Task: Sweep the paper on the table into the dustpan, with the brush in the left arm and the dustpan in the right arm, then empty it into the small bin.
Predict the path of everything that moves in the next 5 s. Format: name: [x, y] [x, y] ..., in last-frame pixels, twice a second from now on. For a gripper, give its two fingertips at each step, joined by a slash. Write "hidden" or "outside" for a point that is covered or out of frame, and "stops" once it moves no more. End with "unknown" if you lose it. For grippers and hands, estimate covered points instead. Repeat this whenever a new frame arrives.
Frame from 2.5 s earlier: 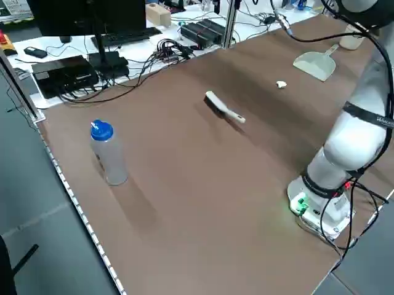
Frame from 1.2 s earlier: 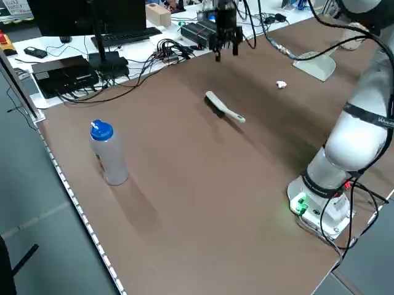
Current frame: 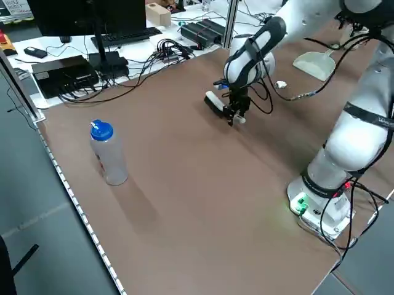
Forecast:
white hand brush with black bristles: [222, 108] [222, 108] [221, 107] [220, 106] [219, 106] [244, 88] [261, 83] [273, 86] [283, 88] [283, 84] [288, 84]
pale green dustpan: [316, 65] [316, 65] [316, 64] [315, 64] [315, 64] [314, 63] [310, 64] [303, 66] [297, 69] [294, 71] [293, 72]
left gripper: [230, 125]/[242, 118] [229, 123]/[240, 117] [230, 121]/[239, 116] [231, 120]/[238, 114] [232, 118]/[237, 113] [257, 100]/[262, 94] [275, 94]/[279, 89] [288, 98]/[292, 92] [298, 100]/[302, 95] [299, 98]/[302, 92] [304, 96]/[307, 91]
right gripper: [340, 29]/[354, 34] [331, 39]/[345, 45] [330, 43]/[341, 48] [328, 46]/[337, 51] [327, 50]/[333, 53] [326, 48]/[332, 52] [323, 49]/[328, 52] [317, 51]/[322, 55] [312, 53]/[317, 57] [309, 55]/[315, 59] [308, 57]/[314, 61]

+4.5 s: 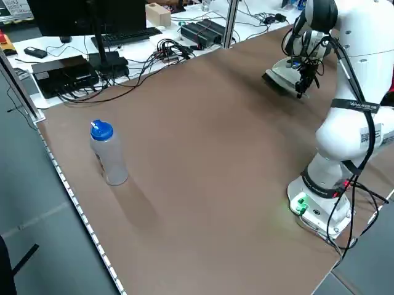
white hand brush with black bristles: [283, 84] [288, 84] [291, 82] [294, 79] [282, 79] [266, 78] [243, 79] [220, 80] [217, 89] [215, 97] [213, 105]
pale green dustpan: [294, 71] [293, 72] [292, 72] [292, 72] [291, 71] [290, 69] [290, 65] [290, 60] hidden hidden hidden
left gripper: [299, 98]/[302, 92] [304, 96]/[307, 91] [307, 94]/[311, 88] [310, 92]/[313, 86] [298, 90]/[302, 85] [282, 89]/[286, 84] [258, 88]/[262, 82] [235, 87]/[238, 81] [232, 97]/[235, 91] [229, 108]/[233, 102] [227, 117]/[231, 112]
right gripper: [309, 55]/[315, 59] [308, 57]/[314, 61] [308, 57]/[313, 61] [307, 58]/[313, 61] [306, 57]/[312, 61] [306, 55]/[311, 58] [306, 50]/[311, 54] [306, 46]/[311, 50] outside outside outside

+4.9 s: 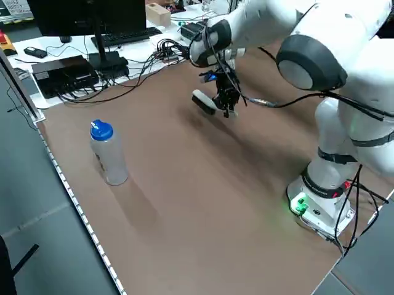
left gripper: [227, 117]/[231, 111] [227, 120]/[231, 114] [227, 123]/[232, 117] [225, 124]/[233, 118] [223, 124]/[234, 118] [215, 107]/[228, 102] [204, 79]/[219, 75] [204, 58]/[220, 54] [214, 48]/[230, 44] [216, 43]/[232, 38] [216, 36]/[233, 32]

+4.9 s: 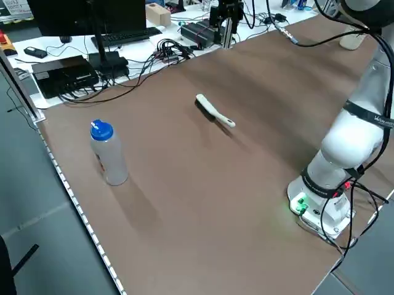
pale green dustpan: hidden hidden [353, 9] [348, 7] [342, 5] [335, 3] [325, 5] [320, 14] [317, 27] [314, 41] [313, 51]
left gripper: [217, 38]/[234, 34] [213, 27]/[231, 23] [209, 16]/[228, 12] [208, 14]/[228, 10] [208, 12]/[228, 8] stops
right gripper: outside outside [376, 12]/[379, 16] [370, 10]/[374, 14] [365, 7]/[369, 11] [359, 6]/[363, 9] [349, 6]/[353, 10] [342, 12]/[346, 15] [336, 20]/[341, 24] [331, 29]/[336, 32] [328, 36]/[334, 39]

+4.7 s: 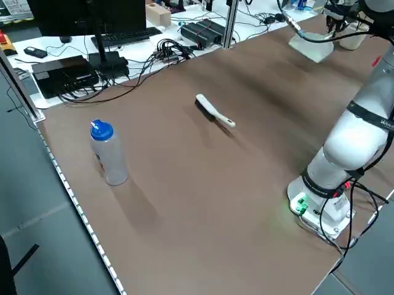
pale green dustpan: [313, 46] [313, 54] [313, 61] [312, 64] stops
right gripper: [329, 32]/[334, 35] [328, 39]/[334, 42] [328, 46]/[333, 50] [326, 48]/[335, 52] [323, 49]/[336, 54] outside outside outside outside outside outside

